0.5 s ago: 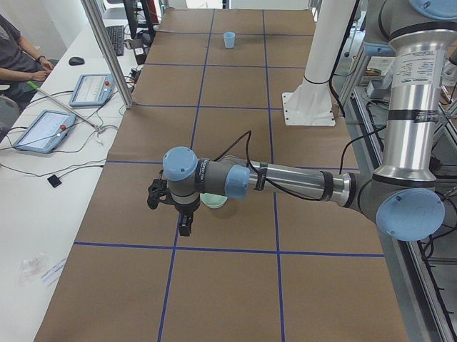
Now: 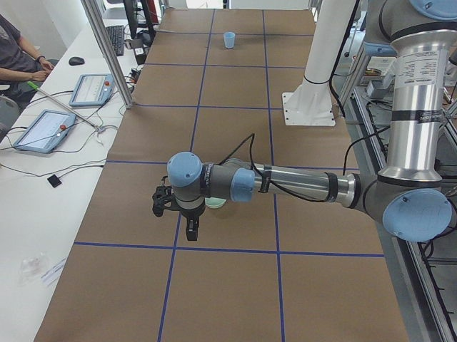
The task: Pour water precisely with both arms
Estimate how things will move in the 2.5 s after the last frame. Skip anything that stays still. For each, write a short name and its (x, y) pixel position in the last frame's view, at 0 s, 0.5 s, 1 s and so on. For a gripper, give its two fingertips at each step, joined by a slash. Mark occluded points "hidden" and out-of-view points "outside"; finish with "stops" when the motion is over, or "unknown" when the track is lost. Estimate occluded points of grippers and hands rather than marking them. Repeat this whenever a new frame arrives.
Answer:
robot's left gripper: (196, 236)/(198, 211) (198, 227)/(200, 202) (197, 222)/(200, 197) (196, 220)/(200, 195) (195, 222)/(199, 197) (194, 227)/(198, 202)

